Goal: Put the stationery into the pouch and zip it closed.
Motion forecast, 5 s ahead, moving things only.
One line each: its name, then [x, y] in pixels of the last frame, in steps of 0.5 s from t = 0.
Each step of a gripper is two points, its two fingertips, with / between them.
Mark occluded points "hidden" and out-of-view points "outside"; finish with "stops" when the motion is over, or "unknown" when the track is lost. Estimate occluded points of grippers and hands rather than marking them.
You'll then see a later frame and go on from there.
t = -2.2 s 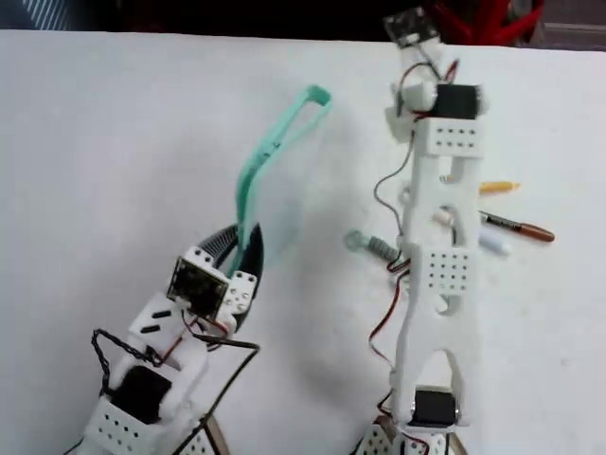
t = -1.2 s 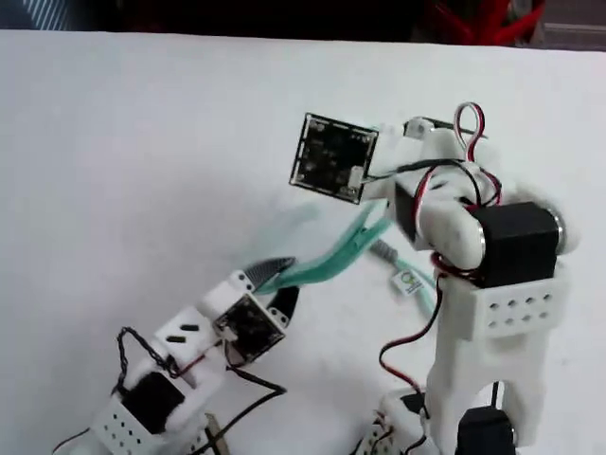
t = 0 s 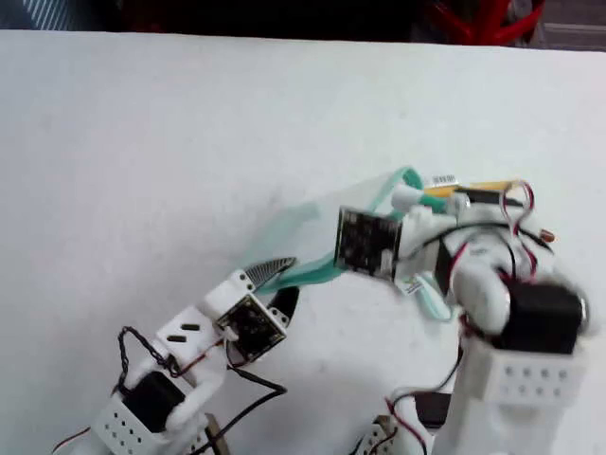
clear pouch with teal zipper: [327, 232] [327, 242] [319, 256] [308, 246] [302, 235] [258, 199] [230, 180] [224, 188] [223, 185] [241, 187] [267, 197]
green and white glue stick: [419, 199] [421, 194] hidden hidden hidden hidden [243, 207] [243, 210] [243, 211] [259, 220] [281, 233]
left gripper: [295, 259]/[299, 285] [302, 266]/[306, 296] [294, 272]/[308, 308] [285, 268]/[293, 304] [274, 263]/[285, 289] [229, 241]/[248, 246] [196, 226]/[226, 219] [183, 222]/[228, 214] [186, 223]/[223, 211] [203, 225]/[233, 215] [224, 229]/[255, 224]
right gripper: [431, 213]/[438, 192] [423, 210]/[428, 191] [408, 239]/[411, 218] [381, 234]/[386, 202] [375, 220]/[390, 162] [372, 209]/[408, 176] [381, 201]/[430, 186] [407, 198]/[455, 187] [437, 192]/[477, 176] [443, 198]/[477, 173] [448, 206]/[476, 177]

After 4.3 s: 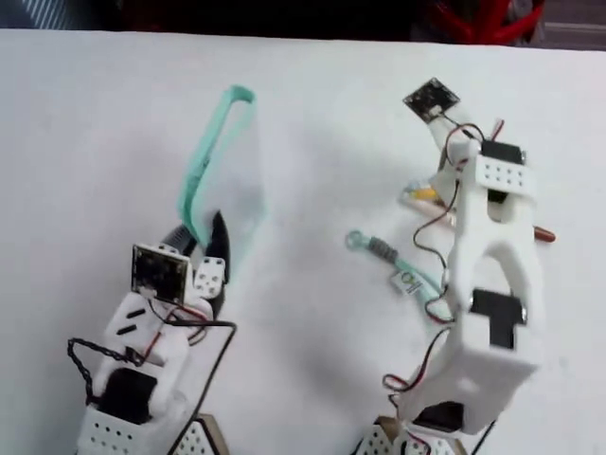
clear pouch with teal zipper: [224, 180] [267, 197] [267, 197] [253, 200] [245, 201] [245, 199] [246, 198] [246, 198] [246, 198] [247, 200] [251, 204]
green and white glue stick: [244, 211] [282, 234] [280, 232] [279, 232] [278, 231] [278, 229] [277, 228] [277, 227] [277, 227] [278, 229] [280, 234]
yellow pen: [466, 190] [466, 190] [467, 209] [466, 208] [465, 209] [464, 215] [462, 222] [464, 222] [466, 222] [469, 208] [475, 175]
brown and black marker: [494, 220] [494, 220] [499, 220] [499, 220] [498, 223] [497, 232] [496, 240] [496, 242] [496, 242] [496, 244] [495, 249]
white pen: [455, 225] [455, 225] [456, 225] [456, 225] [455, 229] [450, 240] [446, 252] [446, 254] stops
left gripper: [188, 223]/[219, 209] [224, 229]/[255, 224] [224, 229]/[255, 224] [211, 228]/[240, 218] [203, 227]/[232, 215] [204, 224]/[233, 214] [205, 222]/[234, 213] [205, 222]/[234, 212] [205, 222]/[234, 212] [206, 224]/[239, 216] [207, 231]/[250, 223]
right gripper: [444, 194]/[479, 171] [441, 204]/[473, 177] [458, 209]/[480, 177] [462, 209]/[480, 175] [465, 211]/[479, 174] [465, 216]/[478, 177] [465, 222]/[477, 180] [466, 224]/[476, 191] [467, 226]/[476, 204] [469, 214]/[478, 200] [473, 179]/[482, 169]

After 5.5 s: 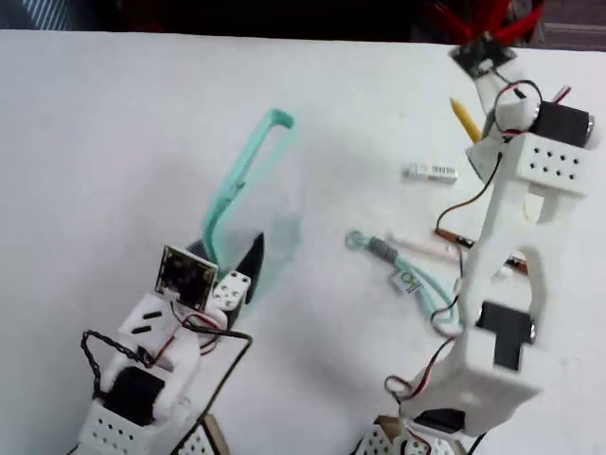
clear pouch with teal zipper: [254, 209] [254, 209] [277, 215] [283, 215] [285, 214] [276, 205] [250, 186] [224, 166] [220, 158] [249, 168] [277, 177]
green and white glue stick: [282, 238] [281, 234] hidden hidden hidden hidden hidden hidden [266, 196] [267, 200] [268, 204]
yellow pen: [481, 141] [347, 83] [280, 97] [276, 134] [288, 176] [286, 191] [263, 163] [239, 136] [246, 121] [296, 126] [347, 131]
left gripper: [207, 238]/[262, 231] [208, 238]/[263, 233] [241, 240]/[281, 247] [248, 240]/[285, 250] [248, 240]/[285, 250] [238, 236]/[277, 243] [214, 226]/[256, 223] [190, 216]/[236, 204] [182, 210]/[224, 195] [198, 209]/[225, 200] [214, 207]/[227, 205]
right gripper: [476, 145]/[487, 137] [343, 109]/[365, 100] [276, 117]/[299, 108] [283, 125]/[317, 109] [309, 133]/[356, 110] [331, 144]/[386, 119] [346, 160]/[403, 141] [361, 175]/[419, 164] [375, 182]/[434, 177] [389, 177]/[446, 177] [402, 173]/[459, 177]

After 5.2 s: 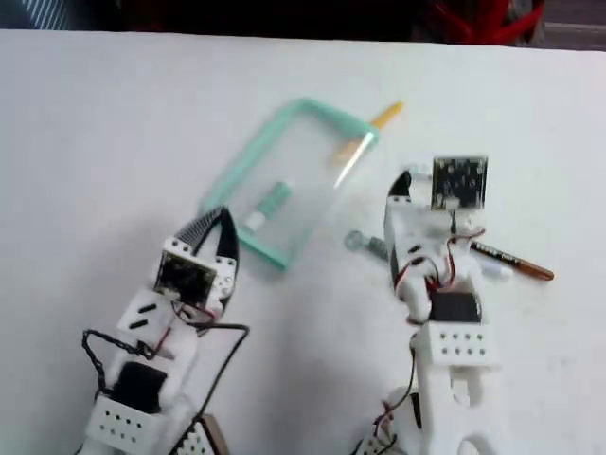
clear pouch with teal zipper: [289, 181] [289, 181] [288, 181] [284, 186] [268, 200] [265, 215] [267, 220] stops
green and white glue stick: [268, 206] [268, 206] [268, 206] [265, 209] [251, 219] [242, 230] [236, 235] stops
yellow pen: [367, 133] [367, 133] [368, 133] [366, 136] [351, 149] [352, 174] [354, 184] [354, 187] stops
right gripper: [407, 171]/[464, 177] [386, 132]/[438, 140] [368, 133]/[414, 144] [357, 146]/[399, 153] [350, 162]/[389, 152] [362, 186]/[390, 166] [363, 185]/[387, 164] [355, 179]/[379, 157] [349, 191]/[372, 167] [343, 204]/[365, 176] [347, 215]/[367, 186]

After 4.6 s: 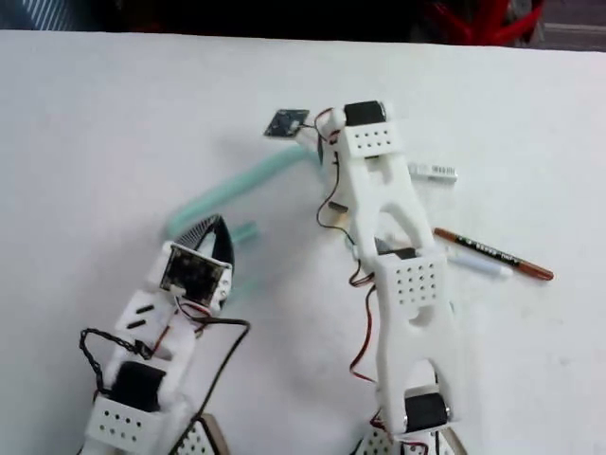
clear pouch with teal zipper: [265, 222] [265, 222] [265, 221] [265, 222] [245, 234] [241, 219] [256, 214] [267, 217] stops
green and white glue stick: [233, 238] [233, 238] [233, 238] [233, 238] [218, 245] [211, 246] [224, 236] [248, 246] [258, 257] stops
yellow pen: [355, 191] [355, 191] hidden hidden hidden hidden [389, 169] hidden hidden [395, 176] [389, 175]
right gripper: [342, 207]/[364, 178] [350, 221]/[369, 191] [363, 241]/[379, 209] [357, 228]/[374, 200] [344, 231]/[356, 213] [339, 202]/[349, 189] [363, 176]/[381, 154] [372, 195]/[395, 168] [361, 223]/[382, 193] [356, 238]/[371, 202] [358, 245]/[370, 213]

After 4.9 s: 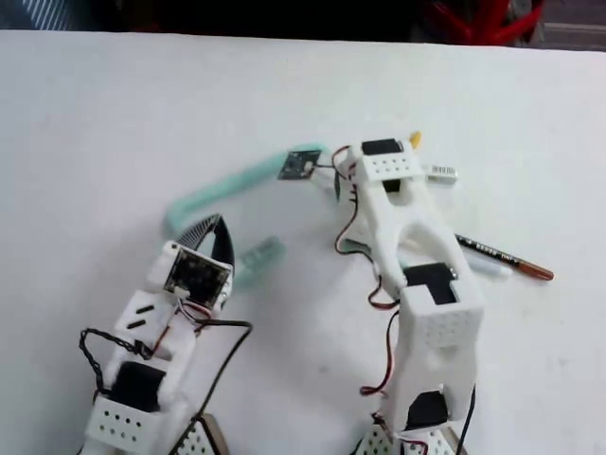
clear pouch with teal zipper: [267, 217] [263, 217] [248, 214] [230, 220] [230, 220] [230, 220] [230, 220] [230, 220] [229, 221] [227, 221] [226, 209]
green and white glue stick: [258, 257] [249, 261] [239, 259] [216, 259] [216, 259] [216, 259] [216, 259] [216, 259] [215, 259] [214, 261] hidden
yellow pen: [393, 175] [374, 172] stops
teal cord strap with tag: [401, 272] [401, 272] [398, 264] [384, 255] [414, 290] [437, 315] [444, 316] stops
right gripper: [358, 246]/[371, 209] [358, 243]/[365, 227] [349, 223]/[356, 213] [334, 225]/[341, 214] [377, 264]/[378, 239] [377, 272]/[380, 237] [339, 245]/[348, 210] [332, 249]/[340, 214] [324, 250]/[330, 224] [322, 241]/[326, 230] [321, 221]/[327, 213]

